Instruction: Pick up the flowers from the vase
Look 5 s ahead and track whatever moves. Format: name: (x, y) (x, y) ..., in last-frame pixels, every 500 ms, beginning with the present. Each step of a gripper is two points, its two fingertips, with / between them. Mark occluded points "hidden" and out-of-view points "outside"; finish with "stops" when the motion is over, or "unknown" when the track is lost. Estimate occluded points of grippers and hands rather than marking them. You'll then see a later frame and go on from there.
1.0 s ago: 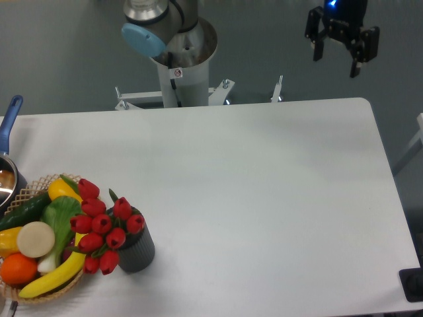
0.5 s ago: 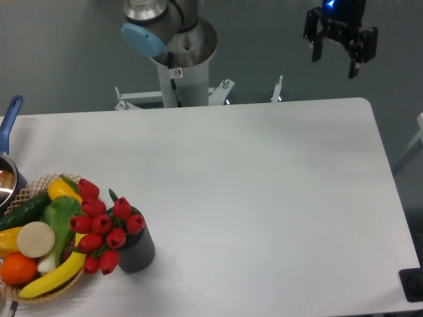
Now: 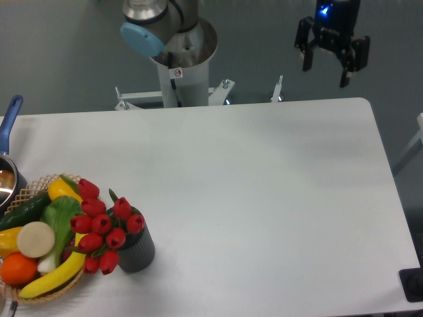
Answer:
gripper: (342, 85)/(307, 70) (333, 96)/(296, 83) (316, 117)/(276, 104) (283, 144)/(245, 128) (239, 164)/(203, 142) (202, 185)/(172, 158) (177, 195)/(149, 165) (168, 215)/(142, 183) (152, 223)/(128, 189) (140, 228)/(118, 194) (131, 234)/(111, 199)

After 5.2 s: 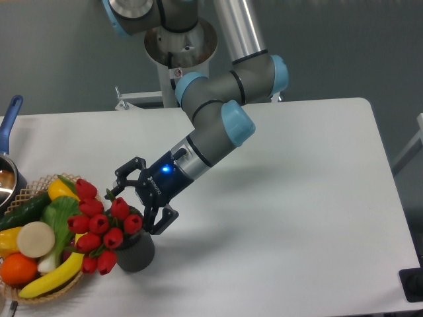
red tulip bouquet: (102, 227) (101, 226) (97, 224) (92, 222) (92, 218) (88, 213) (79, 206) (67, 200) (77, 193) (137, 185) (186, 178)
gripper: (129, 235)/(109, 200) (127, 238)/(107, 202) (121, 236)/(107, 211) (117, 233)/(108, 215) (118, 230)/(109, 214) (116, 225)/(105, 208) (108, 217)/(95, 199) (98, 211)/(83, 192) (98, 203)/(81, 183) (164, 199)/(143, 181) (240, 182)/(216, 165)

